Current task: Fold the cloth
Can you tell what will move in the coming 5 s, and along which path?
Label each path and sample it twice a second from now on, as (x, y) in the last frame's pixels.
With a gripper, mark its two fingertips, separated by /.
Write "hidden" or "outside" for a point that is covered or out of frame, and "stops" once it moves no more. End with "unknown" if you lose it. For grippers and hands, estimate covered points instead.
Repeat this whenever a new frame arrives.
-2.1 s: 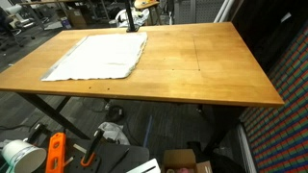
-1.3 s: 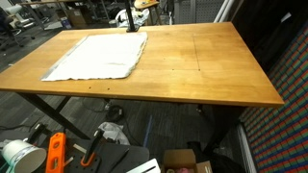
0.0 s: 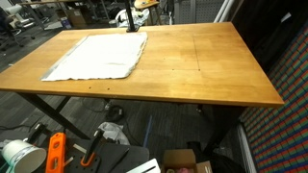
gripper: outside outside (88, 7)/(44, 11) (103, 29)/(71, 32) (117, 38)/(91, 38) (126, 46)/(103, 43) (134, 57)/(112, 51) (134, 64)/(114, 57) (134, 65)/(116, 58) (139, 67)/(121, 61) (138, 68)/(120, 62)

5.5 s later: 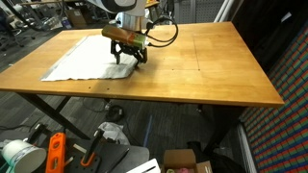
white cloth: (101, 57) (100, 57) (100, 57) (98, 56) (96, 56) (93, 56) (91, 56) (90, 56) (88, 56) stops
gripper: (136, 69)/(119, 64) (131, 70)/(124, 68) (128, 66)/(127, 65) (123, 61)/(121, 61) (112, 60)/(110, 60) (102, 56)/(101, 56) (95, 55)/(94, 55) (85, 55)/(84, 55) (78, 54)/(77, 55) (71, 57)/(70, 57) (66, 58)/(64, 58)

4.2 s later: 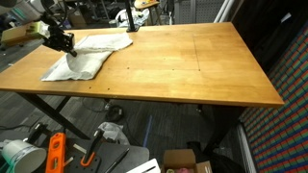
gripper: (75, 55)/(74, 55) (69, 57)/(68, 58) (63, 59)/(61, 60) (62, 61)/(57, 62) (72, 65)/(58, 69) (75, 72)/(60, 76) (73, 73)/(68, 74) (72, 70)/(71, 71) (65, 66)/(64, 66) (59, 69)/(58, 69) (57, 67)/(57, 67)

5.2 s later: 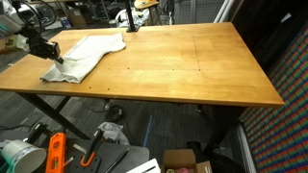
gripper: (61, 62)/(61, 62) (76, 61)/(75, 61) (80, 76)/(79, 76) (85, 75)/(84, 75) (85, 71)/(84, 71) (74, 56)/(73, 56) (57, 53)/(56, 53) (46, 59)/(45, 59) (43, 55)/(42, 56) (47, 57)/(46, 57) (49, 66)/(48, 67)

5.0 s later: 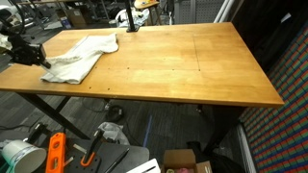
gripper: (49, 66)/(48, 67) (44, 72)/(43, 72) (44, 72)/(40, 74) (52, 64)/(38, 68) (70, 67)/(50, 71) (71, 73)/(49, 74) (72, 78)/(50, 77) (78, 81)/(57, 79) (87, 78)/(67, 76) (90, 78)/(71, 76) (91, 59)/(71, 55)

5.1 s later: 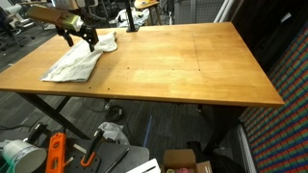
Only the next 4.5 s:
gripper: (92, 51)/(73, 46) (100, 36)/(84, 28) (117, 38)/(103, 31) (125, 47)/(113, 40) (119, 50)/(112, 45) (111, 51)/(110, 50) (110, 48)/(108, 47) (96, 38)/(94, 37) (82, 35)/(80, 34) (82, 36)/(80, 35)

